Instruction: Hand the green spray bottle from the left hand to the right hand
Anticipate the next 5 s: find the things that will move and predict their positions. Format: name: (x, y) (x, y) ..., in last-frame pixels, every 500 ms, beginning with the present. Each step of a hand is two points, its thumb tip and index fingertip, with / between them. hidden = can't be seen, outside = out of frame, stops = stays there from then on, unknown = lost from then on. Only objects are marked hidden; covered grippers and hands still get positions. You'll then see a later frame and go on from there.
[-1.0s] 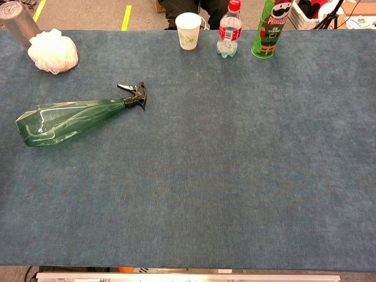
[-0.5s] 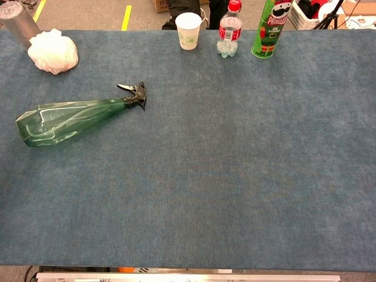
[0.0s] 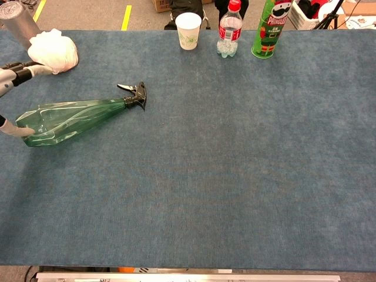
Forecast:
green spray bottle: (76, 116) (76, 116) (76, 114) (78, 113) (101, 86) (115, 67) (134, 63) (149, 63) (160, 64) (168, 65) (169, 65)
left robot hand: (34, 132)/(53, 71) (52, 139)/(69, 85) (55, 139)/(69, 89) (56, 142)/(67, 97) (79, 127)/(82, 75) (97, 123)/(107, 64) (116, 124)/(127, 62) (131, 124)/(142, 62) (142, 125)/(151, 65) (150, 126)/(158, 66) (152, 127)/(160, 69)
right robot hand: outside outside outside outside outside (331, 62)/(327, 1) (296, 59)/(292, 4) (251, 50)/(252, 3) (215, 32)/(220, 1) (187, 16)/(192, 0) (171, 14)/(179, 0)

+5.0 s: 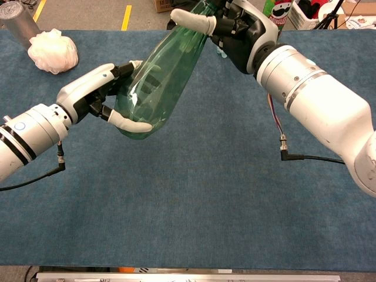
green spray bottle: (169, 65) (170, 65) (170, 62) (170, 59) (170, 57) (170, 54) (170, 52) (169, 51) (174, 52) (194, 59) (217, 62)
left robot hand: (152, 127)/(160, 69) (154, 128)/(163, 69) (152, 126)/(162, 68) (152, 123)/(162, 66) (152, 121)/(162, 64) (153, 118)/(162, 61) (152, 116)/(160, 58) (151, 115)/(159, 56) (151, 110)/(157, 52) (150, 93)/(153, 51) (142, 84)/(145, 46)
right robot hand: (171, 14)/(179, 0) (172, 6)/(179, 0) (178, 1)/(184, 0) (182, 0)/(186, 0) (185, 0)/(188, 0) (189, 0)/(191, 0) (190, 0)/(191, 0) (191, 0)/(192, 0) (197, 0)/(197, 0) (203, 0)/(200, 0) (207, 0)/(203, 0)

